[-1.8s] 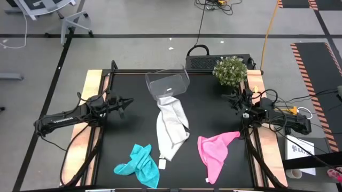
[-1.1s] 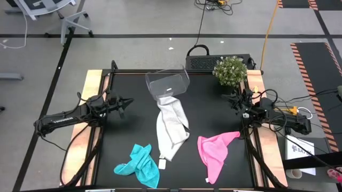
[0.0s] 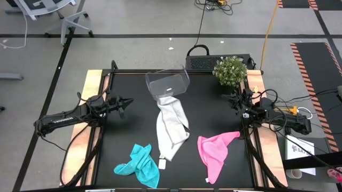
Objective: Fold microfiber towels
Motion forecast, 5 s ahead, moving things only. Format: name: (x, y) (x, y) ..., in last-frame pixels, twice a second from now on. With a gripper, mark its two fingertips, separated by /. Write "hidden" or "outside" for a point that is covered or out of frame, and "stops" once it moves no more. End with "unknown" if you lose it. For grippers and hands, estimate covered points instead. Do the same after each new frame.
left gripper: (134, 100)/(134, 99) (134, 100)/(134, 99) (134, 100)/(134, 99) (134, 99)/(134, 98) (137, 99)/(137, 98) (144, 99)/(144, 98) (152, 102)/(152, 101) (154, 104)/(153, 99) (154, 105)/(153, 97) (160, 107)/(157, 97) (158, 99)/(154, 92)
right gripper: (221, 97)/(221, 95) (221, 97)/(221, 96) (220, 97)/(220, 96) (219, 95)/(219, 94) (218, 93)/(218, 91) (213, 92)/(213, 91) (208, 91)/(208, 90) stops

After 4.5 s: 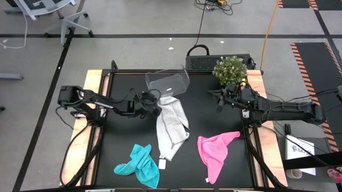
left gripper: (160, 107)/(157, 97) (158, 99)/(154, 92) (156, 102)/(153, 92) (158, 107)/(156, 96) (161, 112)/(158, 101) (164, 117)/(160, 105) (162, 116)/(159, 106) (157, 111)/(154, 101) stops
right gripper: (207, 91)/(207, 90) (207, 91)/(207, 90) (205, 100)/(206, 98) (201, 106)/(201, 102) (196, 112)/(197, 106) (191, 118)/(192, 110) (191, 114)/(192, 107) (190, 120)/(192, 112) (185, 125)/(187, 117) (184, 129)/(186, 122) (184, 128)/(187, 122)

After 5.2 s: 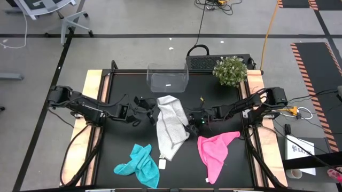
left gripper: (157, 109)/(154, 100) (158, 107)/(156, 98) (159, 107)/(158, 98) (161, 107)/(161, 99) (162, 108)/(163, 99) stops

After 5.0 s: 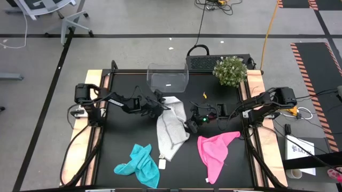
white microfiber towel: (172, 127) (172, 127) (173, 127) (176, 113) (180, 103) (181, 112) (180, 112) (176, 100) (175, 88) (175, 86) (175, 94)
left gripper: (162, 106)/(165, 99) (165, 101)/(166, 98) (169, 97)/(170, 95) (162, 88)/(162, 87) (152, 88)/(152, 86) (150, 95)/(150, 94) (145, 90)/(145, 89) (148, 79)/(148, 78) (151, 70)/(150, 68) (152, 68)/(151, 67) (151, 73)/(151, 72)
right gripper: (184, 124)/(185, 123) (184, 124)/(185, 123) (184, 123)/(185, 122) (195, 109)/(195, 108) (205, 103)/(206, 101) (211, 112)/(212, 111) (216, 106)/(217, 104) (209, 90)/(210, 88) (205, 77)/(206, 75) (204, 76)/(204, 75) (201, 82)/(202, 81)

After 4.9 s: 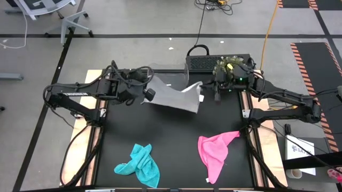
white microfiber towel: (174, 97) (180, 82) (173, 76) (174, 75) (176, 78) (176, 83) (174, 95) (173, 93) (176, 82) (178, 75) (178, 84)
left gripper: (152, 76)/(152, 75) (148, 61)/(148, 60) (143, 60)/(143, 58) (144, 59)/(143, 58) (145, 62)/(145, 60) (147, 68)/(146, 66) (148, 83)/(147, 81) (151, 77)/(150, 75) (149, 65)/(148, 64) (146, 59)/(146, 58) (146, 73)/(146, 71)
right gripper: (199, 86)/(200, 85) (209, 67)/(210, 65) (207, 64)/(208, 62) (210, 59)/(210, 57) (211, 62)/(211, 61) (210, 72)/(211, 70) (205, 91)/(206, 90) (204, 82)/(205, 80) (210, 68)/(210, 67) (213, 59)/(214, 58) (212, 75)/(213, 73)

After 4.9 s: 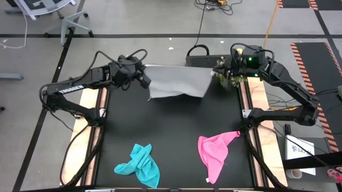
white microfiber towel: (178, 81) (178, 99) (175, 111) (174, 118) (174, 119) (174, 119) (174, 118) (174, 116) stops
left gripper: (146, 67)/(145, 66) (147, 95)/(147, 93) (150, 124)/(150, 122) (152, 134)/(152, 132) (151, 129)/(151, 128) (150, 123)/(150, 121) (149, 116)/(149, 114) (150, 110)/(150, 108) (150, 110)/(150, 105) (150, 111)/(149, 104) (151, 124)/(152, 116)
right gripper: (212, 70)/(213, 68) (211, 95)/(212, 94) (203, 119)/(204, 118) (202, 134)/(202, 132) (201, 129)/(202, 127) (201, 119)/(201, 117) (200, 111)/(201, 109) (200, 107)/(200, 105) (201, 108)/(201, 104) (200, 110)/(201, 105) (200, 116)/(201, 108)

